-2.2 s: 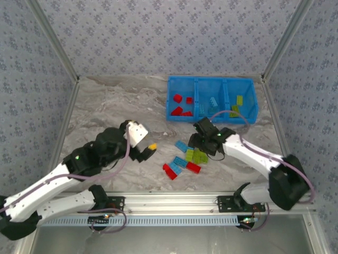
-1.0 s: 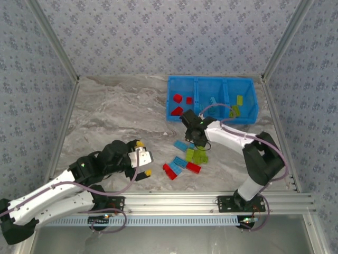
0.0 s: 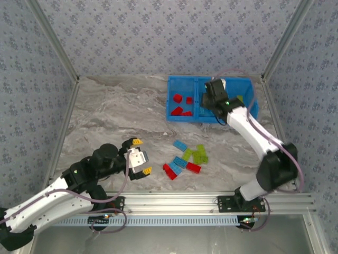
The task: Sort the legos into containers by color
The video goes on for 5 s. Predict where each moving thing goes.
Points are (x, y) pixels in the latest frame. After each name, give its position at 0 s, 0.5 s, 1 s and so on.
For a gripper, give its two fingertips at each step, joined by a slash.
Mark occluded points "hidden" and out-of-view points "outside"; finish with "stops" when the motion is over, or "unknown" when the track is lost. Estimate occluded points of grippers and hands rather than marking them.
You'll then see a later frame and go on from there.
small green lego brick: (204, 159) (204, 159) (202, 159) hidden hidden hidden hidden (242, 110) stops
robot's left gripper: (143, 144)/(151, 166) (146, 147)/(153, 169) (147, 148)/(153, 170) (147, 148)/(153, 170) (145, 145)/(154, 166) (137, 136)/(150, 156) (138, 136)/(151, 156) (140, 138)/(152, 158) stops
robot's right gripper: (206, 99)/(217, 101) (205, 151)/(219, 153) (200, 154)/(211, 158) (204, 158)/(209, 160) (230, 124)/(235, 127) (236, 97)/(244, 102) (229, 100)/(238, 106) (188, 155)/(203, 151) (187, 174)/(200, 166) (188, 175)/(193, 172) (182, 114)/(188, 113)

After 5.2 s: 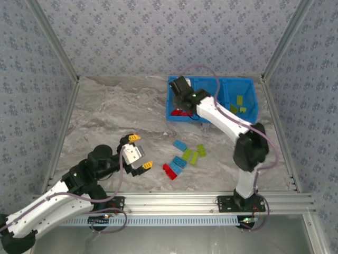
blue lego brick: (181, 146) (181, 146) (181, 146) (181, 146) (180, 146) (180, 148) hidden hidden hidden (204, 97) (204, 97)
robot's left gripper: (141, 140)/(152, 160) (140, 139)/(152, 159) (144, 131)/(163, 135) (166, 147)/(181, 138) (176, 149)/(186, 143) (175, 150)/(179, 147) (194, 119)/(198, 118) (209, 91)/(217, 91) (207, 97)/(218, 99) (170, 119)/(182, 127) (156, 149)/(167, 167)
robot's right gripper: (179, 101)/(185, 101) (177, 97)/(187, 97) (189, 125)/(206, 122) (205, 137)/(226, 138) (203, 139)/(225, 140) (200, 143)/(222, 143) (201, 136)/(220, 137) (208, 135)/(227, 138) (210, 141)/(229, 145) (197, 150)/(215, 153) (190, 157)/(200, 160)

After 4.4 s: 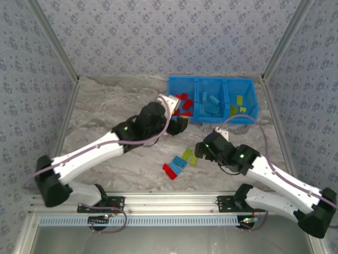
green lego brick: (194, 158) hidden hidden hidden hidden hidden (233, 98) stops
robot's left gripper: (174, 112)/(187, 118) (157, 145)/(169, 162) (155, 159)/(164, 177) (163, 153)/(170, 172) (152, 148)/(165, 160) (129, 152)/(146, 149) (140, 167)/(154, 158) (158, 169)/(172, 164) (160, 169)/(169, 167) (154, 169)/(158, 168) (159, 134)/(163, 133)
robot's right gripper: (200, 148)/(219, 151) (189, 155)/(201, 158) (195, 158)/(199, 159) (222, 128)/(226, 130) (237, 100)/(245, 103) (230, 98)/(242, 103) (196, 138)/(211, 138) (198, 139)/(214, 140) (199, 139)/(215, 140) (195, 142)/(210, 143) (181, 147)/(196, 144)

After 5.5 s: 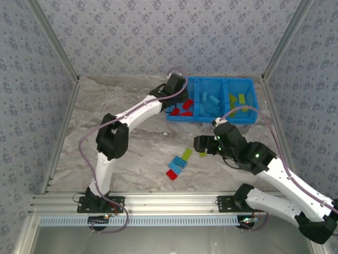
green lego brick: (201, 150) (201, 150) hidden hidden hidden hidden hidden hidden (239, 100) stops
robot's left gripper: (180, 94)/(185, 94) (170, 96)/(177, 95) (142, 133)/(151, 137) (139, 151)/(153, 160) (150, 151)/(160, 162) (156, 143)/(167, 154) (148, 150)/(163, 152) (165, 148)/(182, 153) (183, 151)/(198, 157) (185, 154)/(190, 156) (209, 135)/(212, 137)
robot's right gripper: (196, 140)/(213, 141) (203, 143)/(220, 145) (197, 153)/(212, 153) (198, 153)/(206, 153) (201, 145)/(207, 146) (239, 107)/(244, 110) (237, 93)/(246, 98) (209, 119)/(223, 122) (223, 141)/(241, 147) (222, 141)/(241, 147) (232, 133)/(250, 141)

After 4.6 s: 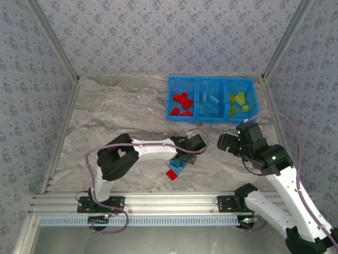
blue lego brick: (180, 162) (180, 162) (180, 162) (180, 162) (180, 162) (179, 160) (178, 156) (176, 152) (180, 153) hidden hidden
robot's left gripper: (187, 154)/(190, 155) (224, 117)/(227, 119) (231, 100)/(234, 101) (229, 96)/(239, 100) (216, 94)/(225, 99) (164, 122)/(175, 133) (133, 145)/(148, 159) (137, 148)/(152, 162) (142, 150)/(155, 165) (146, 154)/(158, 169) (150, 148)/(162, 161)
robot's right gripper: (222, 141)/(241, 147) (239, 133)/(257, 142) (245, 138)/(261, 149) (244, 140)/(261, 151) (242, 142)/(258, 152) (204, 149)/(222, 152) (179, 163)/(193, 158) (181, 160)/(189, 157) (174, 150)/(184, 147) (178, 150)/(183, 149) (206, 114)/(211, 115)

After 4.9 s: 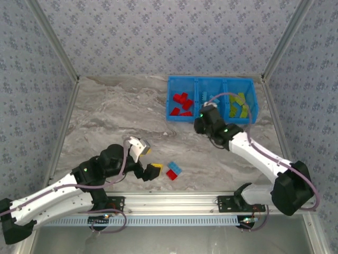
blue lego brick: (175, 168) (175, 168) (175, 168) (177, 168) (181, 169) (185, 169) (192, 149) (199, 124) (206, 100) (207, 96) (207, 96)
robot's left gripper: (151, 151)/(162, 165) (138, 146)/(155, 149) (132, 148)/(149, 151) (133, 148)/(150, 154) (133, 150)/(150, 157) (132, 151)/(149, 157) (154, 160)/(165, 173) (164, 155)/(174, 170) (159, 156)/(172, 169) (164, 159)/(180, 169) (166, 170)/(177, 178)
robot's right gripper: (198, 123)/(203, 123) (210, 93)/(218, 95) (194, 120)/(204, 120) (167, 165)/(181, 162) (167, 165)/(177, 163) (177, 163)/(184, 162) (195, 151)/(201, 152) (215, 101)/(220, 103) (211, 91)/(220, 94) (207, 122)/(223, 124) (210, 131)/(227, 134)

